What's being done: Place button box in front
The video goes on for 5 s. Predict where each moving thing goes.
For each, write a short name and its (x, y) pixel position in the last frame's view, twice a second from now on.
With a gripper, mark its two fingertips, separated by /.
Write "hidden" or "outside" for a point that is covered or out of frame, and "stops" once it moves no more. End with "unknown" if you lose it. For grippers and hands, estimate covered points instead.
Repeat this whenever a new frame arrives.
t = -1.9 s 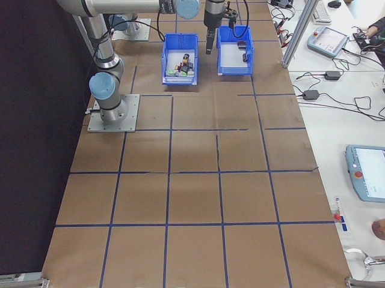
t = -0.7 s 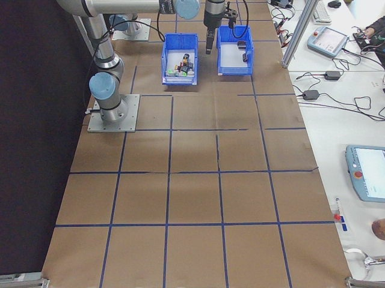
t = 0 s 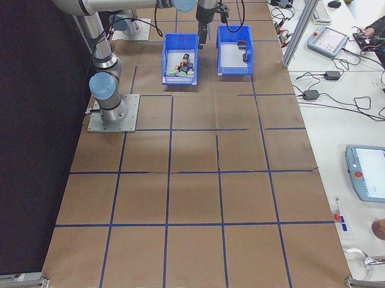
blue bin with colorful buttons: (180, 59) (180, 59) (180, 59) (180, 59) (180, 59) (180, 59) (180, 59) (180, 59) (180, 58) (182, 55) (183, 48)
blue bin with two dark parts: (235, 50) (235, 50) (235, 50) (235, 50) (235, 50) (235, 50) (235, 50) (235, 50) (235, 50) (238, 51) (246, 53)
robot's left gripper: outside (171, 3)/(183, 7) (159, 21)/(174, 24) (158, 29)/(173, 31) (160, 38)/(175, 39) (162, 46)/(176, 46) (160, 49)/(173, 50) (163, 55)/(168, 55) (167, 56)/(167, 56) (169, 53)/(169, 53) (170, 47)/(170, 47)
robot's right gripper: (200, 37)/(200, 49) (191, 30)/(197, 41) (188, 33)/(196, 43) (192, 34)/(203, 44) (205, 29)/(220, 36) (219, 25)/(234, 29) (218, 29)/(233, 30) (214, 38)/(228, 38) (214, 45)/(224, 45) (221, 45)/(221, 45) (225, 44)/(225, 44)

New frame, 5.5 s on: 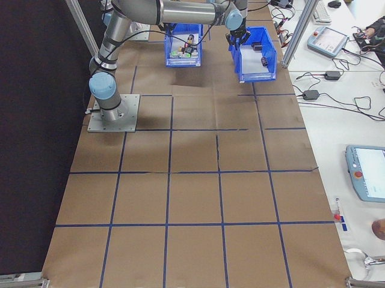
blue bin with colorful buttons: (183, 42) (205, 41) (227, 39) (247, 39) (252, 52) (252, 58) (250, 60) stops
blue bin with two dark parts: (254, 55) (247, 67) (240, 80) (233, 91) (224, 92) (214, 91) (204, 88) (196, 82) (189, 74) (185, 68) (185, 66)
robot's left gripper: (171, 38)/(171, 38) (183, 28)/(183, 28) (208, 25)/(208, 25) (231, 40)/(231, 40) (235, 53)/(236, 53) (228, 53)/(243, 52) (226, 43)/(241, 42) (222, 13)/(236, 14) outside outside outside
robot's right gripper: (237, 50)/(237, 50) (244, 64)/(244, 64) (229, 75)/(229, 75) (211, 82)/(211, 82) (201, 84)/(201, 84) (198, 85)/(198, 85) (186, 82)/(186, 82) (176, 74)/(176, 74) (170, 65)/(171, 65) (169, 60)/(169, 60) (170, 59)/(170, 59)

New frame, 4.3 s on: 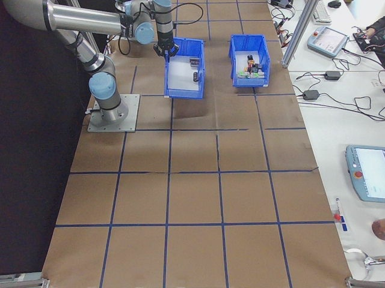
robot's right gripper: (168, 62)/(168, 62) (170, 59)/(170, 59) (169, 58)/(172, 58) (163, 55)/(177, 56) (165, 52)/(180, 53) (180, 47)/(195, 48) (201, 44)/(214, 50) (212, 46)/(216, 58) (215, 45)/(215, 57) (211, 43)/(209, 56) (210, 46)/(207, 58)

